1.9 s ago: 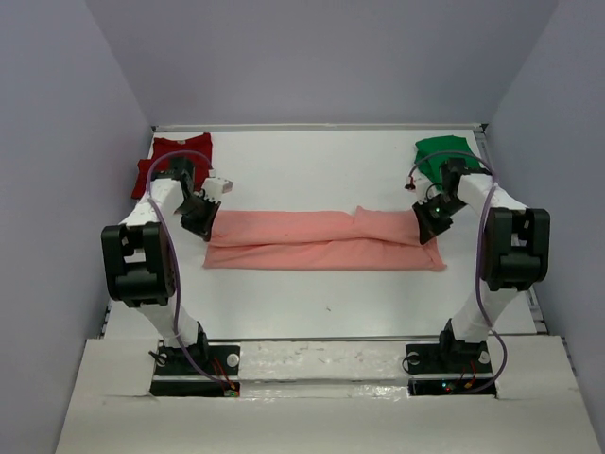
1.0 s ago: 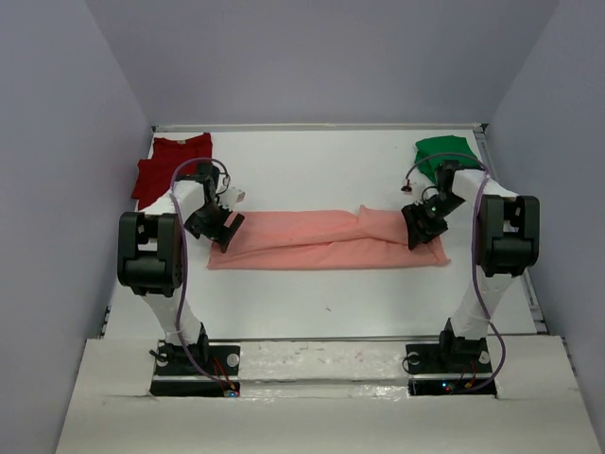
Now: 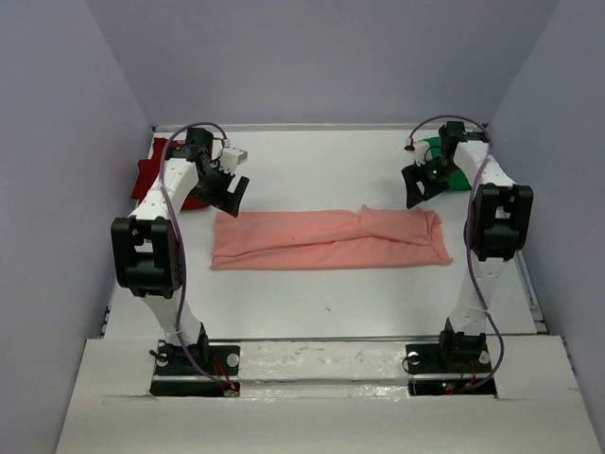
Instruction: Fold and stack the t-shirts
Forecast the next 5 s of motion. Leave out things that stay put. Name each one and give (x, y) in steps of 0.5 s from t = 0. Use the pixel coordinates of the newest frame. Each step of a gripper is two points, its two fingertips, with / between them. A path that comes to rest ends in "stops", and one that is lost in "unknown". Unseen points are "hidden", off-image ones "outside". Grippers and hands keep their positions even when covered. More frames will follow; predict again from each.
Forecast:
robot's left gripper: (212, 204)/(237, 215) (216, 205)/(240, 215) (219, 207)/(243, 217) (218, 209)/(242, 219) (219, 209)/(243, 219) (225, 210)/(249, 220) (221, 210)/(245, 221) stops
robot's right gripper: (408, 207)/(424, 200) (406, 201)/(418, 196) (406, 214)/(418, 209) (414, 213)/(414, 213) (418, 204)/(418, 204) (422, 193)/(427, 190) (419, 209)/(426, 205) (421, 210)/(426, 208) (420, 215)/(423, 214) (421, 208)/(421, 208) (423, 202)/(430, 198)

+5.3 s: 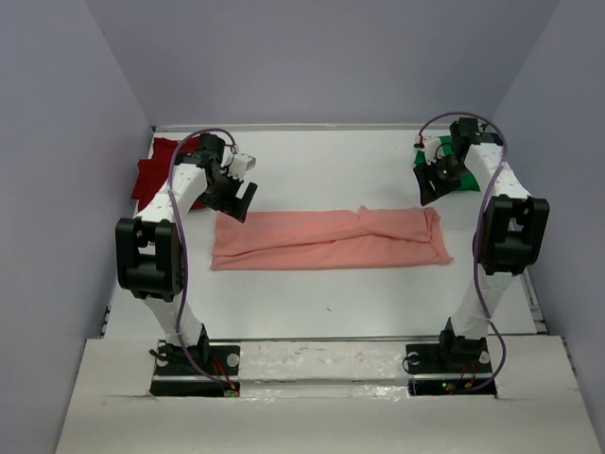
robot's right gripper: (422, 204)/(435, 197) (412, 200)/(424, 195) (408, 203)/(419, 198) (408, 215)/(419, 210) (415, 213)/(415, 213) (420, 202)/(420, 202) (424, 206)/(424, 206) (423, 209)/(423, 209) (421, 209)/(422, 209) (419, 211)/(425, 208) (415, 200)/(421, 197)

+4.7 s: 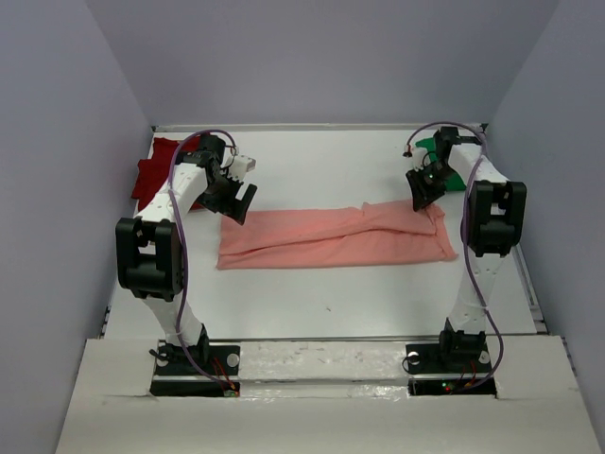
robot's right gripper: (415, 210)/(421, 207) (415, 204)/(422, 201) (416, 207)/(422, 204) (416, 191)/(423, 188) (414, 193)/(421, 189) (411, 201)/(417, 198) (414, 200)/(414, 200) (424, 179)/(424, 179) (431, 198)/(431, 198) (429, 233)/(429, 233) (419, 262)/(437, 253)

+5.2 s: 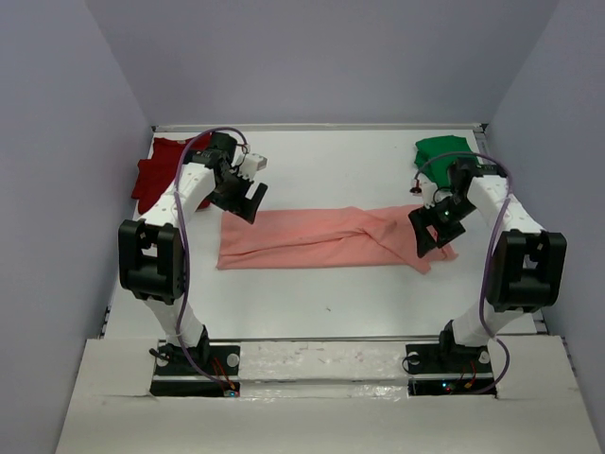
robot's left gripper: (229, 210)/(254, 222) (231, 209)/(255, 222) (232, 217)/(256, 229) (232, 217)/(256, 229) (232, 218)/(256, 229) (232, 218)/(256, 229) (232, 216)/(256, 229) (232, 216)/(256, 228) (232, 216)/(256, 228) (233, 217)/(257, 229) (246, 223)/(267, 237)
robot's right gripper: (418, 256)/(437, 247) (389, 240)/(402, 231) (374, 234)/(385, 225) (377, 229)/(388, 219) (385, 231)/(390, 226) (389, 230)/(389, 230) (392, 231)/(392, 231) (392, 253)/(392, 253) (385, 273)/(394, 266) (388, 262)/(400, 251) (401, 266)/(417, 254)

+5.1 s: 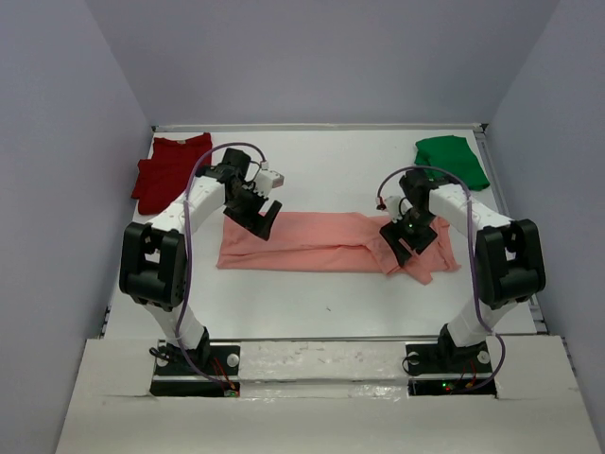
pink t-shirt: (338, 243) (336, 241) (333, 239) (325, 235) (310, 230) (304, 227) stops
robot's left gripper: (248, 224)/(269, 238) (250, 236)/(270, 250) (246, 235)/(266, 250) (237, 240)/(258, 256) (258, 252)/(275, 268) (292, 246)/(306, 265) (287, 232)/(303, 251) (248, 216)/(270, 228) stops
robot's right gripper: (400, 266)/(417, 254) (401, 238)/(419, 226) (394, 250)/(411, 241) (378, 224)/(395, 217) (353, 192)/(366, 187) (348, 188)/(361, 182) (368, 166)/(385, 154) (375, 212)/(388, 207) (361, 225)/(372, 221) (357, 221)/(362, 220) (361, 227)/(361, 227)

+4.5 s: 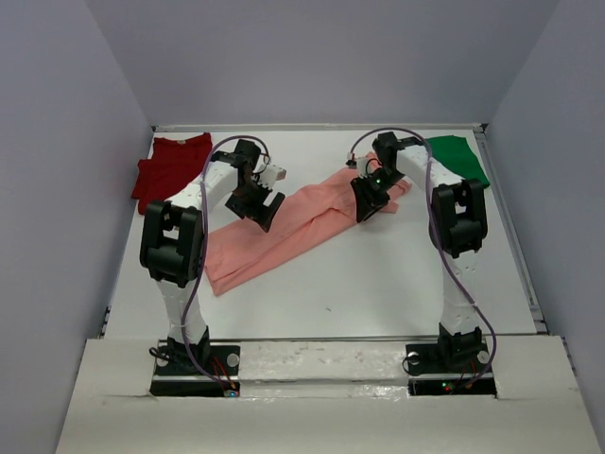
robot's right gripper: (357, 222)/(362, 220) (361, 229)/(361, 229) (365, 239)/(369, 238) (358, 230)/(368, 226) (352, 229)/(361, 226) (355, 231)/(355, 231) (357, 237)/(357, 237) (349, 251)/(362, 247) (344, 221)/(357, 213) (358, 225)/(374, 214) (360, 235)/(377, 225)

